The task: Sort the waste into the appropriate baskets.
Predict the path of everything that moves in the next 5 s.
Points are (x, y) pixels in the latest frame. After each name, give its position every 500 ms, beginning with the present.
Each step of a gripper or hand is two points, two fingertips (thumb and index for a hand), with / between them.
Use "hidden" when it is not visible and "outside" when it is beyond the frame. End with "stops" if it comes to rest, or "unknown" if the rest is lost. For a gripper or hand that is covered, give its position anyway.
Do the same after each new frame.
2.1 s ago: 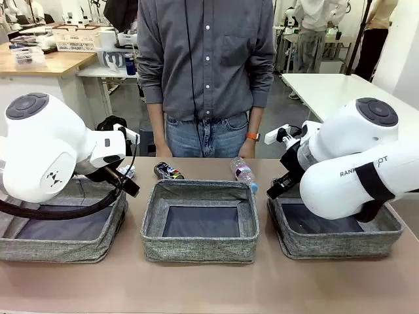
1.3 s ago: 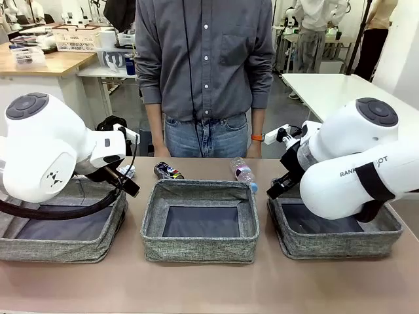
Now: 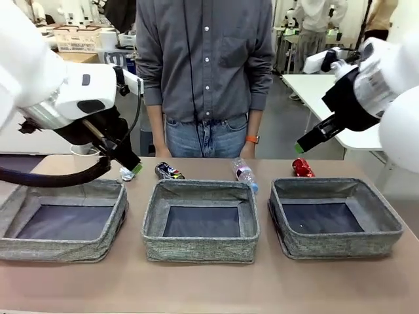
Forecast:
hand on the left: (172, 161)/(165, 170) (170, 162)/(164, 171) (174, 159)/(173, 164) (178, 157)/(182, 158) (170, 149)/(162, 153) (159, 147)/(137, 157) stops
robot's left gripper: (135, 167)/(109, 147) (101, 175)/(102, 172) (77, 135)/(93, 151) (85, 140)/(96, 156) (82, 138)/(94, 155) (82, 138)/(94, 155) (87, 152)/(87, 157) (86, 164)/(73, 158) (106, 139)/(88, 139) (133, 145)/(110, 149) (133, 150)/(110, 153)
robot's right gripper: (325, 130)/(298, 146) (308, 148)/(291, 140) (310, 149)/(309, 119) (311, 155)/(308, 128) stops

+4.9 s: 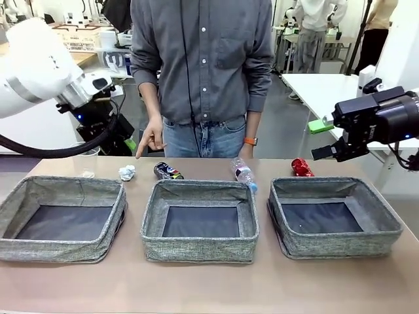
crumpled white paper: (127, 173) (127, 173) (127, 173) (127, 173) (127, 173) (128, 173) (127, 161) (127, 145) (139, 164) (152, 183) (213, 147)
hand on the left: (160, 147)/(137, 158) (160, 148)/(138, 158) (161, 148)/(141, 156) (161, 148)/(144, 153) (161, 148)/(145, 152) (161, 148)/(146, 151) (163, 146)/(154, 150) (166, 143)/(165, 148) (154, 152)/(151, 158) (142, 161)/(136, 168) (149, 160)/(144, 169)
hand on the right: (238, 163)/(243, 172) (238, 163)/(243, 172) (238, 163)/(243, 172) (238, 162)/(244, 171) (238, 162)/(244, 171) (238, 162)/(244, 171) (238, 162)/(243, 171) (237, 162)/(242, 171) (229, 161)/(235, 170) (222, 160)/(228, 168) (225, 160)/(231, 170)
robot's left gripper: (133, 146)/(110, 150) (134, 158)/(111, 158) (138, 167)/(116, 165) (140, 171)/(118, 168) (138, 174)/(122, 171) (133, 174)/(128, 173) (130, 172)/(128, 172) (132, 144)/(130, 144) (111, 173)/(108, 173) (157, 181)/(153, 181) (218, 141)/(213, 140)

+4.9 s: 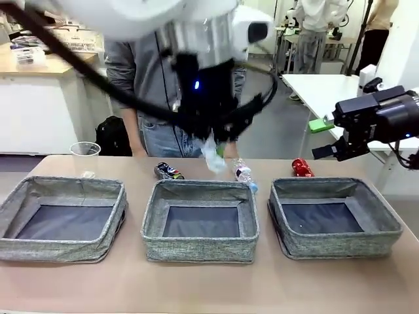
crumpled white paper: (213, 154) (215, 119) (217, 83) (215, 58) (215, 60) (215, 60) (215, 60) (215, 60) (215, 60) (222, 67) (253, 113)
hand on the left: (147, 160)/(142, 169) (158, 161)/(153, 169) (169, 161)/(163, 170) stops
hand on the right: (223, 160)/(229, 169) (232, 161)/(238, 170) (242, 162)/(247, 171) (240, 163)/(245, 172) (239, 163)/(244, 172) (240, 163)/(245, 172) (238, 149)/(238, 157) (253, 146)/(260, 157) (279, 154)/(302, 170) stops
robot's left gripper: (219, 157)/(214, 156) (197, 101)/(192, 99) (223, 86)/(218, 85) (219, 64)/(214, 64) (217, 67)/(212, 67) (218, 67)/(213, 66) (218, 67)/(213, 66) (218, 67)/(213, 66) (218, 67)/(213, 66) (218, 67)/(213, 66) (262, 118)/(257, 118)
robot's right gripper: (313, 154)/(310, 127) (313, 154)/(310, 127) (313, 154)/(310, 127) (313, 154)/(310, 127) (313, 154)/(310, 127) (313, 154)/(310, 127) (313, 154)/(310, 127) (313, 154)/(310, 127) (313, 154)/(310, 127) (313, 154)/(310, 127) (372, 166)/(367, 142)

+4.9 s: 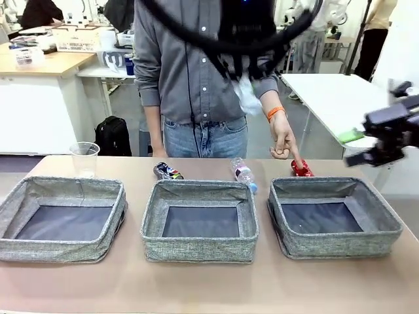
crumpled white paper: (247, 96) (280, 181) (312, 190) (303, 210) (295, 226) stops
hand on the left: (168, 160)/(162, 169) (168, 160)/(162, 169) (168, 160)/(162, 169) (167, 160)/(162, 169) (167, 160)/(162, 169) (166, 160)/(161, 169) (164, 160)/(159, 169) (156, 158)/(151, 168) (150, 160)/(144, 169) (151, 159)/(145, 168) (161, 158)/(155, 167)
hand on the right: (279, 153)/(302, 169) (280, 153)/(303, 168) (280, 152)/(303, 168) (279, 152)/(302, 168) (278, 152)/(301, 167) (275, 150)/(294, 164) (262, 150)/(267, 158) (238, 160)/(242, 168) (225, 159)/(230, 168) (226, 158)/(231, 167) (228, 158)/(234, 167)
robot's left gripper: (251, 99)/(246, 99) (286, 179)/(282, 179) (318, 188)/(314, 188) (330, 184)/(301, 182) (333, 182)/(299, 179) (335, 178)/(298, 176) (309, 116)/(268, 124) (182, 90)/(150, 114) (113, 88)/(111, 128) (105, 87)/(110, 128) (106, 85)/(109, 126)
robot's right gripper: (347, 163)/(341, 139) outside outside outside outside outside (388, 155)/(388, 128) (306, 118)/(309, 87) (287, 111)/(294, 70) (289, 114)/(293, 74) (289, 114)/(294, 73)

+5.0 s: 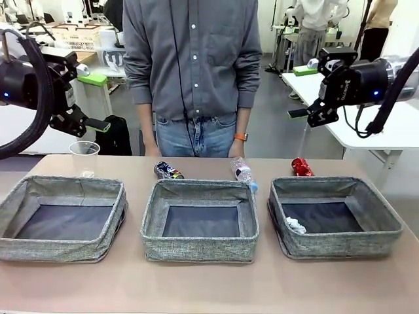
hand on the right: (228, 158)/(234, 167) (230, 157)/(236, 164) (224, 130)/(238, 145) (224, 131)/(239, 148) (225, 130)/(240, 148) (224, 130)/(239, 148) stops
robot's right gripper: (289, 114)/(294, 73) (289, 114)/(294, 73) (290, 114)/(294, 73) (290, 114)/(294, 73) (265, 117)/(245, 95) (255, 123)/(229, 112) (255, 123)/(229, 112) (256, 126)/(230, 118) (260, 147)/(234, 144) (249, 164)/(224, 164) (254, 173)/(230, 175)

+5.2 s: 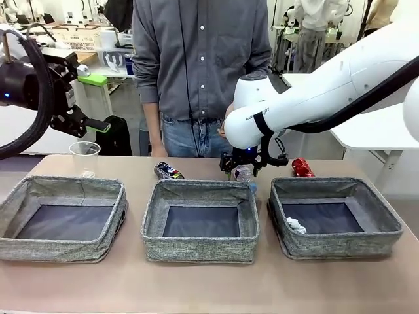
clear plastic bottle with blue cap: (244, 174) (244, 174) (245, 174) (246, 173) (250, 170) (264, 160) (263, 143) (249, 130) (240, 115) (207, 78) (196, 51)
hand on the left: (167, 157)/(161, 166) (167, 157)/(161, 166) (167, 157)/(161, 166) (167, 157)/(161, 167) (167, 158)/(161, 167) (166, 158)/(161, 167) (160, 159)/(155, 168) (153, 160)/(147, 168) (155, 160)/(150, 169) (166, 160)/(160, 169) (172, 159)/(166, 168)
hand on the right: (221, 132)/(237, 148) (221, 132)/(236, 148) (221, 132)/(236, 148) (221, 132)/(235, 148) (220, 132)/(232, 148) (218, 133)/(221, 147) (222, 148)/(220, 156) (230, 159)/(234, 169) (229, 161)/(234, 170) (235, 161)/(240, 170) (241, 163)/(246, 172)
robot's right gripper: (255, 174)/(230, 176) (256, 175)/(231, 176) (252, 178)/(234, 179) (250, 179)/(238, 180) (249, 178)/(247, 179) (257, 174)/(257, 174) (271, 158)/(271, 158) (230, 146)/(230, 146) (238, 141)/(238, 141) (205, 101)/(205, 101) (201, 81)/(201, 81)

